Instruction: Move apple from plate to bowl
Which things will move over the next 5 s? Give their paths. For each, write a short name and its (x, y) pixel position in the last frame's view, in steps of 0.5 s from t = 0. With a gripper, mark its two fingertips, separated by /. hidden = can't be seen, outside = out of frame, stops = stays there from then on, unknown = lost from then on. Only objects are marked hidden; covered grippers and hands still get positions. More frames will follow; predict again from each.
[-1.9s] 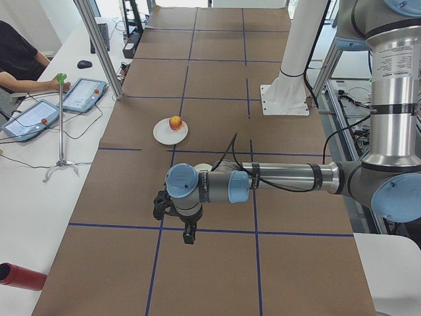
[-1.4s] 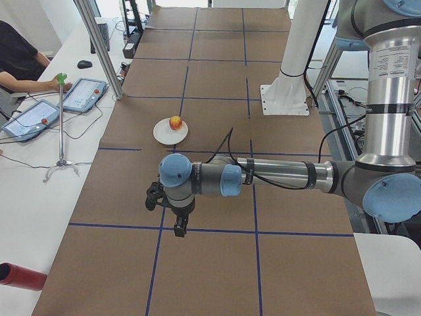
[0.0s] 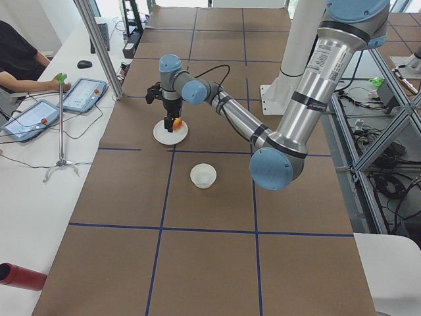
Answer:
red-yellow apple: (176, 123) (176, 123) (176, 123) (176, 123) (176, 123) (176, 123) (176, 123) (177, 121) (178, 119) (190, 139) (197, 155)
robot's left gripper: (171, 132)/(177, 118) (177, 127)/(181, 115) (174, 125)/(176, 113) (175, 127)/(177, 114) (175, 128)/(177, 116) (174, 130)/(175, 118) (174, 130)/(176, 121) (171, 124)/(172, 115) (172, 124)/(175, 114) (187, 146)/(189, 135) (195, 165)/(197, 153)

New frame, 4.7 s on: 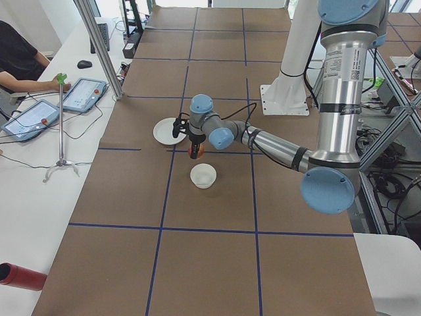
red-yellow apple: (196, 151) (197, 160) (199, 169) (200, 174) (202, 175) (204, 176) (206, 176) (206, 176) hidden hidden hidden
robot's left gripper: (193, 157)/(195, 146) (196, 170)/(198, 158) (197, 178)/(198, 166) (199, 182)/(201, 170) (200, 182)/(202, 170) (203, 181)/(206, 166) (201, 174)/(204, 158) (180, 176)/(188, 160) (162, 187)/(172, 169) (182, 217)/(187, 195) (193, 230)/(196, 206)

